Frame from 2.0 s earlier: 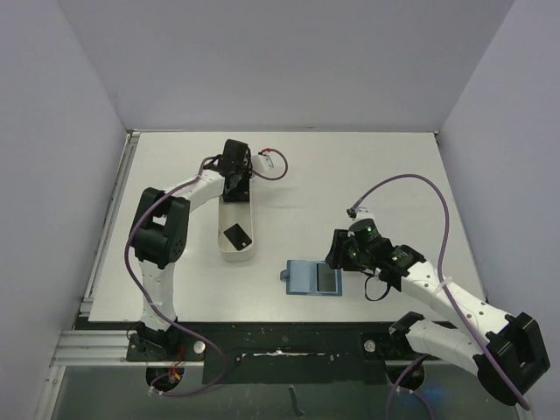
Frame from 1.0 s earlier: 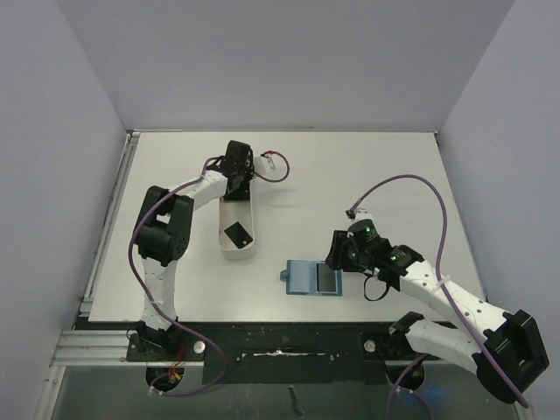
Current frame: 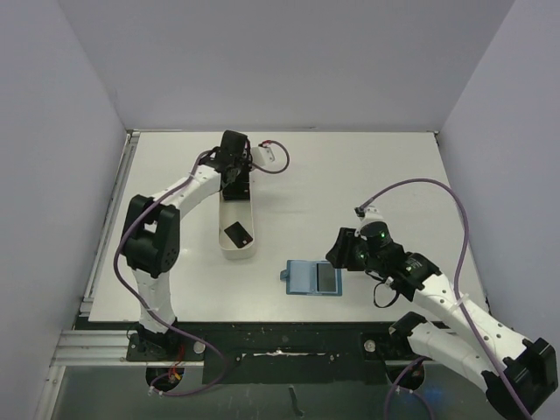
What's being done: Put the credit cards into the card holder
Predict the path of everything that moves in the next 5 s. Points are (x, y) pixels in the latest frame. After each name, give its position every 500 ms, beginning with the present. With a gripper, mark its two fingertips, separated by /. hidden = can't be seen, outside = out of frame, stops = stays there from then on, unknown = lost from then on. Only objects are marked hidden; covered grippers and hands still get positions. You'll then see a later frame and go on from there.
black credit card: hidden hidden (262, 187) (277, 226) (284, 240) (284, 244) (286, 246) (284, 250) (283, 253) (283, 257) (279, 258)
black credit card: hidden hidden (262, 187) (277, 226) (284, 240) (284, 244) (285, 246) (285, 250) (287, 258) (288, 263) (292, 273)
robot's left gripper: (228, 166)/(228, 166) (233, 154)/(233, 154) (256, 197)/(256, 197) (271, 242)/(271, 242) (276, 248)/(276, 248) (276, 252)/(276, 252) (277, 254)/(277, 254) (273, 247)/(273, 248) (271, 242)/(271, 243) (274, 242)/(274, 242) (275, 241)/(275, 241)
robot's right gripper: (328, 256)/(339, 257) (328, 246)/(339, 247) (317, 239)/(325, 239) (304, 230)/(308, 231) (295, 226)/(298, 226) (297, 226)/(302, 226) (292, 231)/(293, 231) (292, 235)/(292, 235) (292, 243)/(292, 243) (292, 246)/(292, 246) (290, 248)/(290, 248)

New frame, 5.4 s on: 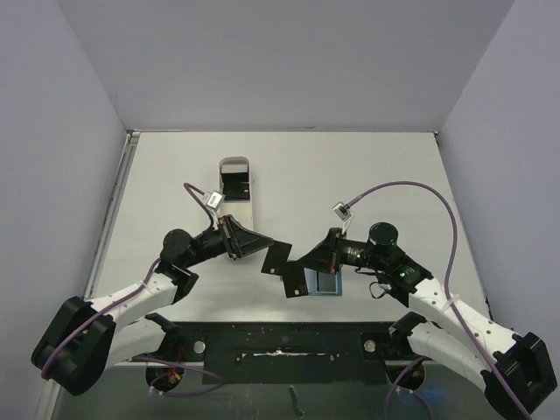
black credit card: (277, 258) (279, 272) (283, 291) (282, 300) (281, 302) (281, 302) (281, 301) (283, 302) (284, 302) (283, 302) (272, 298)
black credit card: (295, 279) (315, 278) (326, 276) (324, 275) (321, 275) (319, 276) (317, 276) stops
robot's left gripper: (273, 241)/(273, 241) (276, 249)/(276, 249) (286, 274)/(286, 274) (284, 282)/(284, 282) (282, 285)/(282, 285) (283, 285)/(283, 285) (283, 285)/(283, 285) (285, 285)/(285, 285) (286, 285)/(286, 285) (284, 286)/(284, 286) (272, 280)/(272, 280)
robot's right gripper: (297, 261)/(297, 261) (322, 260)/(322, 260) (329, 261)/(329, 261) (325, 258)/(325, 258) (324, 261)/(324, 261) stops

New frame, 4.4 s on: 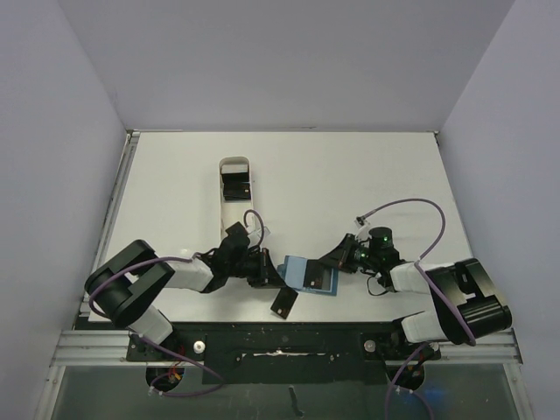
black credit card: (284, 302) (272, 298) (274, 297) (279, 300) (284, 304) (286, 304) (287, 305) (290, 306) (292, 307) (296, 308) (299, 308)
robot's left gripper: (286, 285)/(286, 285) (272, 281)/(272, 281) (275, 281)/(275, 281) (282, 285)/(282, 285) (286, 288)/(286, 288) (287, 288)/(287, 288) (288, 289)/(288, 289) (292, 290)/(292, 290) (293, 291)/(293, 291) (300, 292)/(300, 292) (302, 292)/(302, 292)
robot's right gripper: (320, 260)/(320, 260) (321, 261)/(321, 261) (322, 261)/(322, 261) (322, 260)/(322, 260) (318, 260)/(318, 260) (320, 260)/(320, 260) (316, 259)/(318, 260) (317, 254)/(327, 258) (311, 259)/(322, 262) (308, 261)/(317, 266) (309, 264)/(316, 268)

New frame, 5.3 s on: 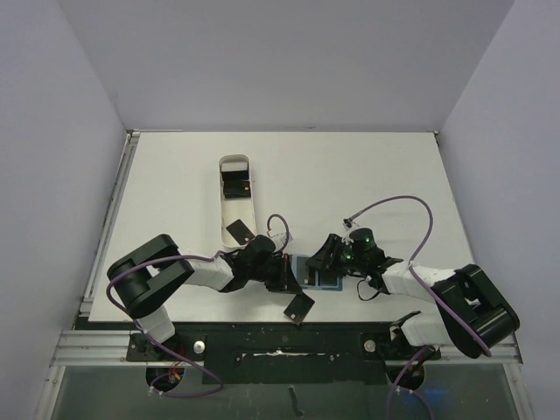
black credit card: (299, 308) (299, 308) (299, 308) (290, 296) (277, 277) (278, 282) (274, 284) stops
robot's left gripper: (302, 291)/(302, 291) (302, 291)/(302, 291) (302, 291)/(302, 291) (296, 284)/(296, 284) (271, 257)/(271, 257) (279, 265)/(279, 265) (273, 267)/(273, 267) stops

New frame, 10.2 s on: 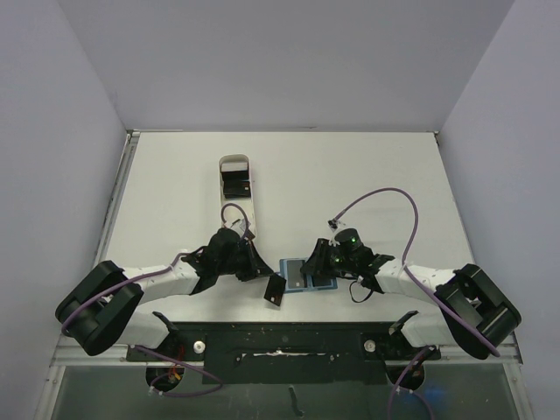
black credit card: (275, 290) (275, 289) (275, 289) (277, 288) (283, 286) (289, 286) (288, 284) (281, 280) stops
robot's left gripper: (273, 272)/(273, 272) (271, 273)/(271, 273) (273, 272)/(273, 272) (278, 270)/(278, 270) (283, 265)/(283, 265) (296, 266)/(296, 266) (289, 267)/(289, 267) (280, 263)/(280, 263) stops
robot's right gripper: (301, 270)/(306, 271) (301, 270)/(306, 271) (301, 271)/(306, 272) (298, 273)/(302, 274) (298, 269)/(306, 270) (308, 262)/(316, 263) (311, 264)/(313, 264) (307, 263)/(308, 263) stops

